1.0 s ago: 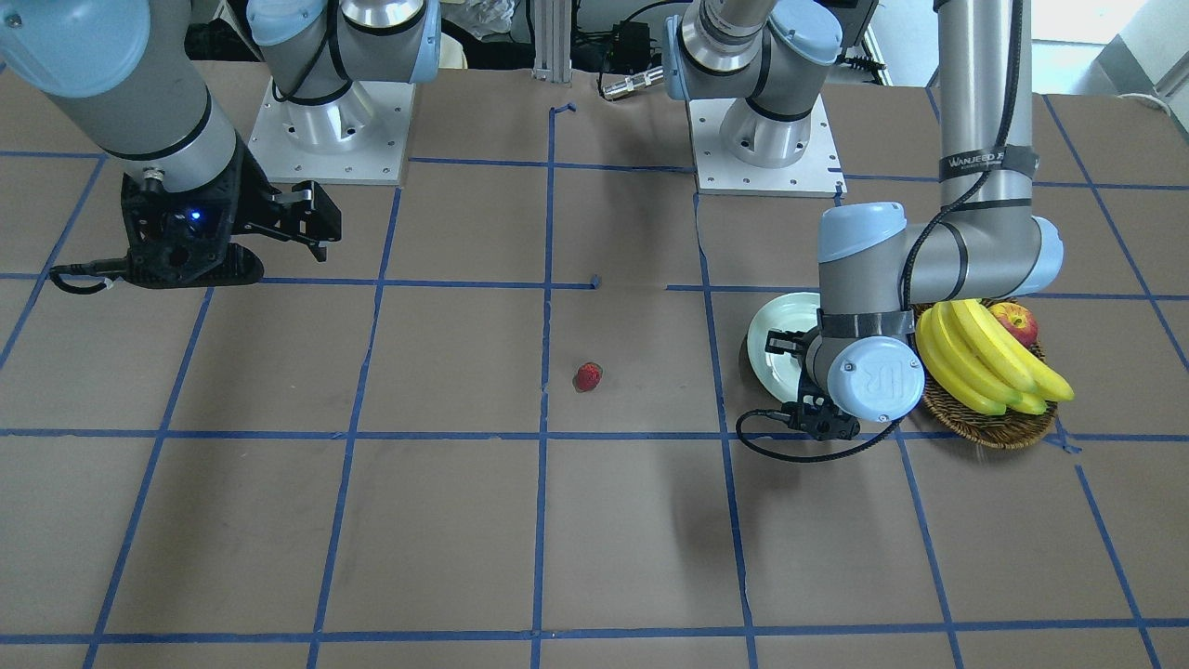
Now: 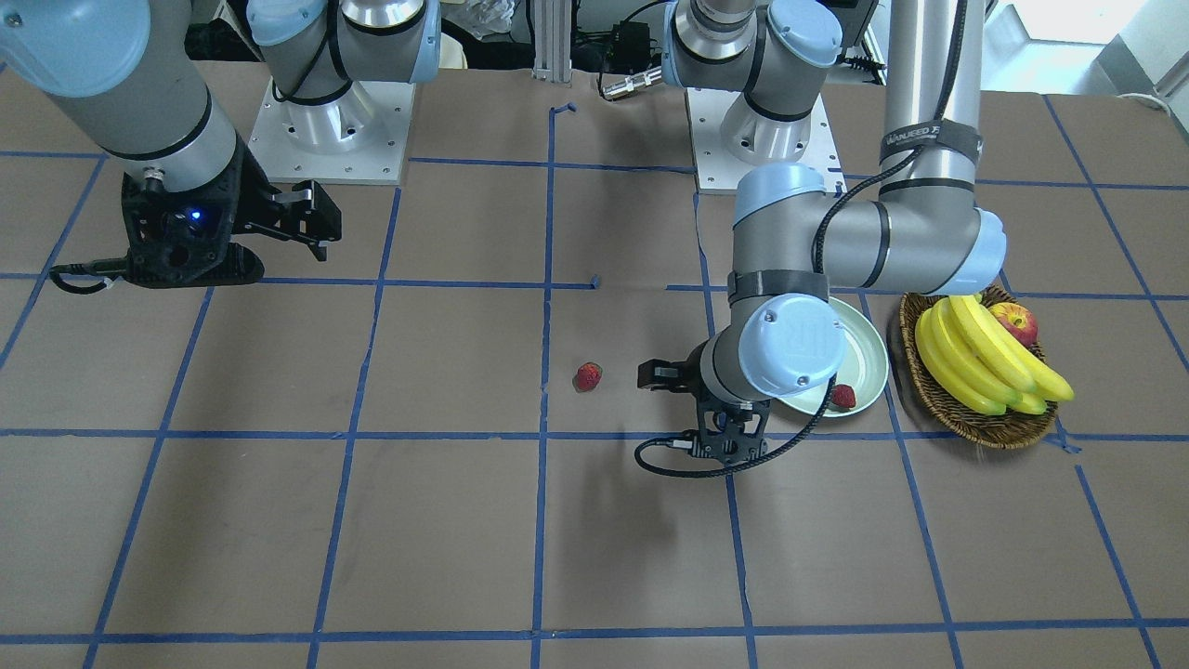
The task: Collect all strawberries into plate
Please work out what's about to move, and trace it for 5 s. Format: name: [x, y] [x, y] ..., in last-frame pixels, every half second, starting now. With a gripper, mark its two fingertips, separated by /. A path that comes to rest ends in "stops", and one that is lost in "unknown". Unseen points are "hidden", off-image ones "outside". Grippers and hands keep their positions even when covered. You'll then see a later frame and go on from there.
red strawberry: [587, 375] [587, 375] hidden hidden hidden hidden hidden hidden [808, 316] stops
robot's left gripper: [719, 387]/[655, 383] [640, 393]/[578, 389] [616, 385]/[561, 381] [604, 374]/[574, 372] [608, 366]/[585, 365] [690, 353]/[666, 350] [796, 348]/[772, 345] [826, 346]/[794, 342] [858, 373]/[788, 368] [887, 366]/[802, 363] [862, 287]/[774, 286]

